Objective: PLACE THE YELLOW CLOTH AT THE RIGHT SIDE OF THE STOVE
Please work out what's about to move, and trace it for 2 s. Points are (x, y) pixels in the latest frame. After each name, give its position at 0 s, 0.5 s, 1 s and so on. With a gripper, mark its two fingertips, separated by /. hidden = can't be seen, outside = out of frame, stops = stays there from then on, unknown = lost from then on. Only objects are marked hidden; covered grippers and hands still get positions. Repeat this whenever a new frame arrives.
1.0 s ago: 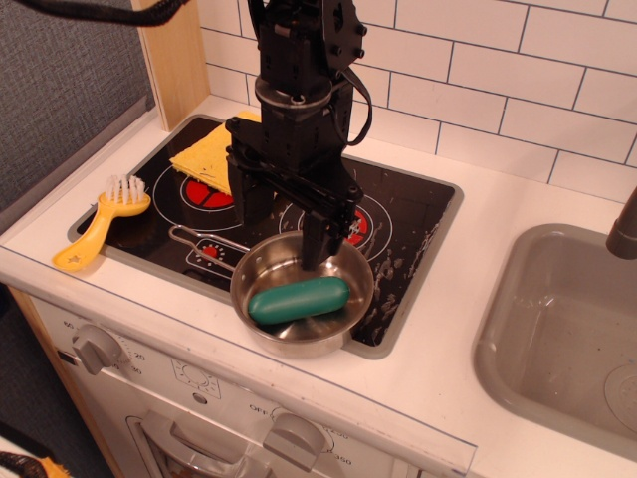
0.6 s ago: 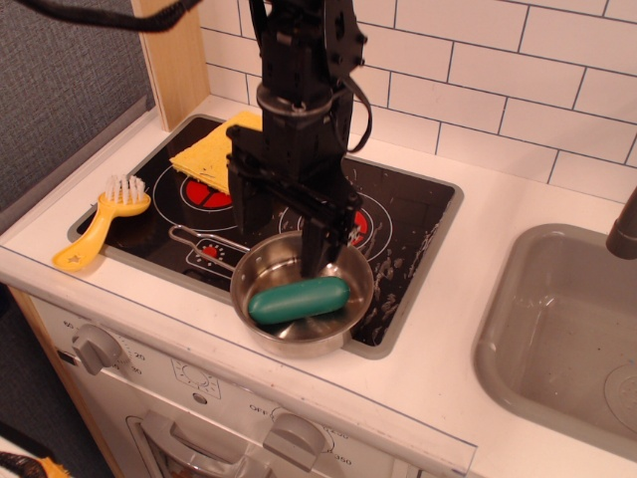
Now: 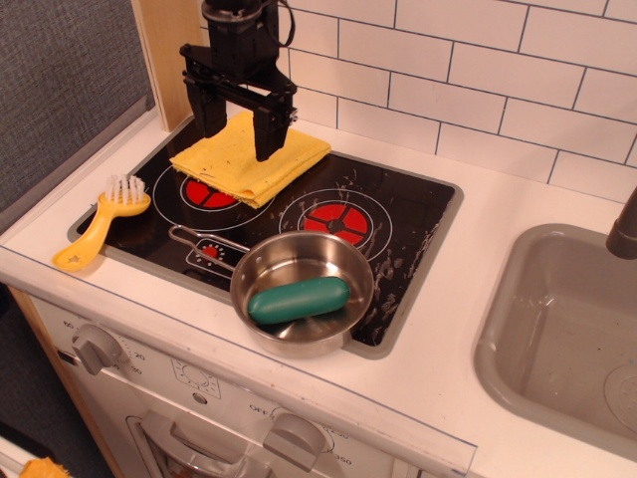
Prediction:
yellow cloth: (251, 157) (254, 160) (264, 170) (347, 182) (394, 188)
black robot gripper: (210, 135)/(264, 159) (233, 156)/(279, 178) (243, 167)/(297, 186) (327, 178)/(385, 200) (374, 183)/(433, 208)

